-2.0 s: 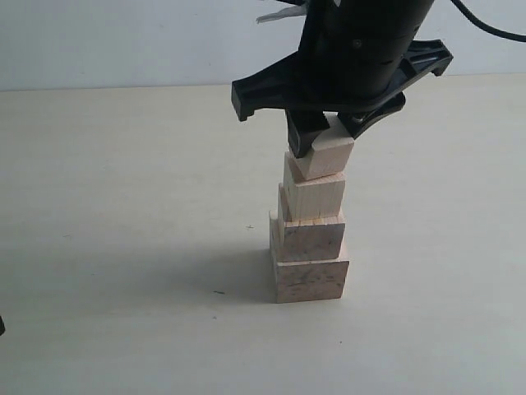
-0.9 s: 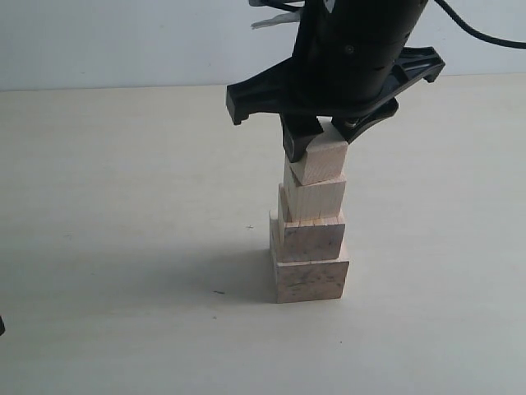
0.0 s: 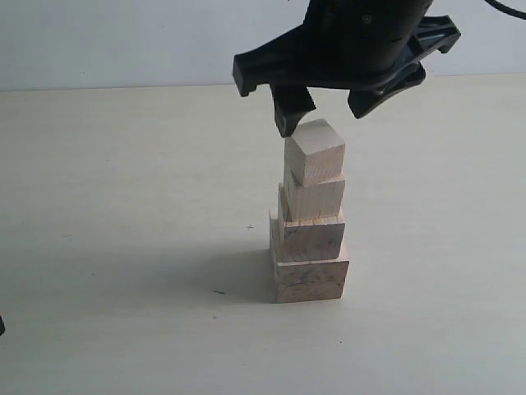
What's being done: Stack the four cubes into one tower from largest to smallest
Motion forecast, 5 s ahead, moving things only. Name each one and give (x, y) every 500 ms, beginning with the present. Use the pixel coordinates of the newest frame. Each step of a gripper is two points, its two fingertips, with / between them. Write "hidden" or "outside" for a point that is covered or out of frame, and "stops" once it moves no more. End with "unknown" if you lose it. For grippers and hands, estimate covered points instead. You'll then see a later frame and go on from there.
robot's right gripper: (282, 128)/(353, 111) (276, 109)/(347, 88) (273, 121)/(339, 96) (271, 125)/(335, 99) (278, 120)/(341, 92) (272, 122)/(335, 96) (280, 134)/(340, 104) (278, 136)/(339, 106) (279, 111)/(344, 83) (364, 125)/(438, 101) (358, 254)/(416, 226)

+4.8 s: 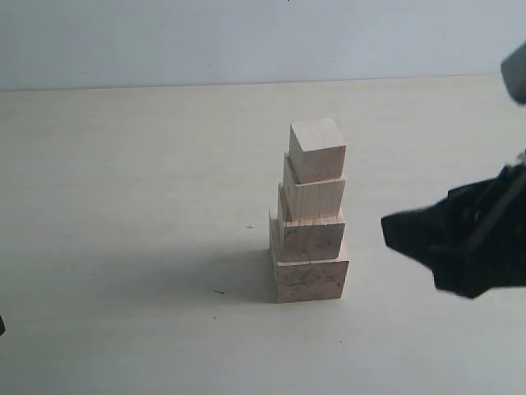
robot's right gripper: (386, 237)/(449, 210) (323, 239)/(378, 208) (294, 240)/(347, 209) (310, 246)/(361, 212) (401, 189)/(402, 189) (366, 199)/(366, 199) (354, 203)/(355, 203) (347, 203)/(348, 202) (343, 214)/(343, 213) (352, 197)/(352, 196) (347, 197)/(347, 196)

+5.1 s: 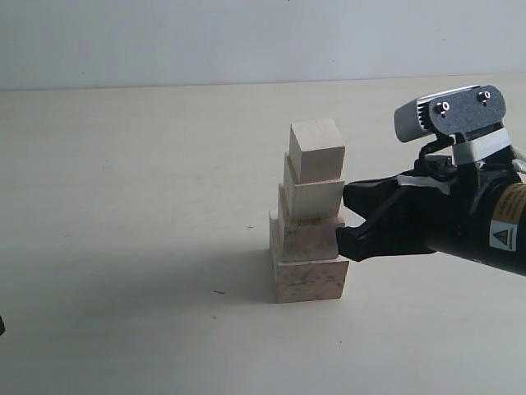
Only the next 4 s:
robot's right gripper: (347, 197)/(348, 196) (413, 199)/(413, 199) (486, 194)/(486, 194) (524, 247)/(524, 247) outside outside stops

